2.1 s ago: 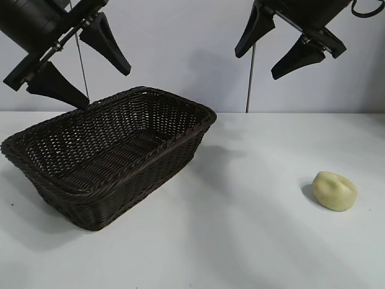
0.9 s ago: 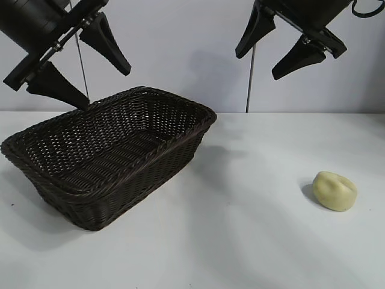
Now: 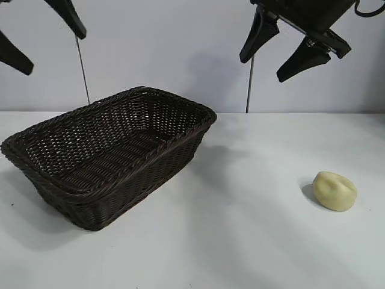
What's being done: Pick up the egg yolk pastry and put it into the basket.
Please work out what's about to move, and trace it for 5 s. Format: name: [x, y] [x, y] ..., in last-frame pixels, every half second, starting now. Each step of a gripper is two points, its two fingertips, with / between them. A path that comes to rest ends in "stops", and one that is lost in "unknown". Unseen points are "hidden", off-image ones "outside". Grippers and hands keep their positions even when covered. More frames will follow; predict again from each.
dark wicker basket: [109, 156] [109, 156] [109, 156] [109, 156] [109, 156] [112, 158] [131, 146] [145, 142] [149, 152] [154, 162] [157, 168]
left gripper: [29, 72]/[83, 36] [0, 113]/[50, 88] [0, 149]/[49, 121] [0, 179]/[51, 147] [5, 203]/[58, 167] [28, 185]/[41, 176] [44, 167]/[55, 160] [59, 152]/[70, 147] [66, 150]/[78, 147] [74, 148]/[87, 146] [71, 148]/[95, 147]

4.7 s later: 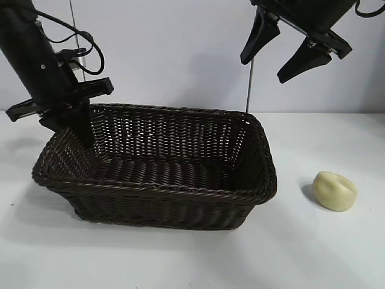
left gripper: [77, 148]/[90, 146] [67, 149]/[99, 148] [65, 124]/[103, 115] [64, 91]/[106, 73] [67, 84]/[111, 61] [74, 97]/[116, 71] [80, 110]/[122, 81] stops
right gripper: [243, 63]/[280, 81] [243, 63]/[280, 81] [243, 63]/[280, 81] [243, 63]/[280, 81] [243, 63]/[280, 81] [243, 63]/[280, 81] [243, 63]/[280, 81] [275, 80]/[315, 95] [308, 97]/[350, 109] [324, 117]/[368, 128] [320, 141]/[364, 153]

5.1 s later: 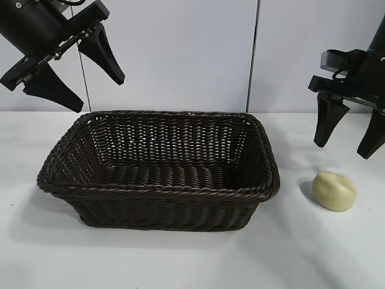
pale yellow egg yolk pastry: [334, 191] [337, 191] [339, 192] [340, 186] [340, 139] [312, 85] [246, 98] [204, 133] [199, 151] [193, 169] [191, 175]
right gripper: [319, 145]/[363, 157] [312, 171]/[357, 178] [321, 186]/[358, 189] [337, 183]/[358, 180] [342, 138]/[356, 132] [315, 83]/[329, 79] [249, 96]/[263, 92] [215, 114]/[233, 112] [225, 89]/[253, 97] [236, 65]/[273, 81] [251, 61]/[292, 80]

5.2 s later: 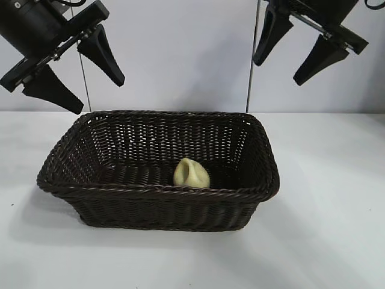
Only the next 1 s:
right gripper: [257, 64]/[298, 83] [259, 74]/[300, 92] [261, 84]/[303, 101]

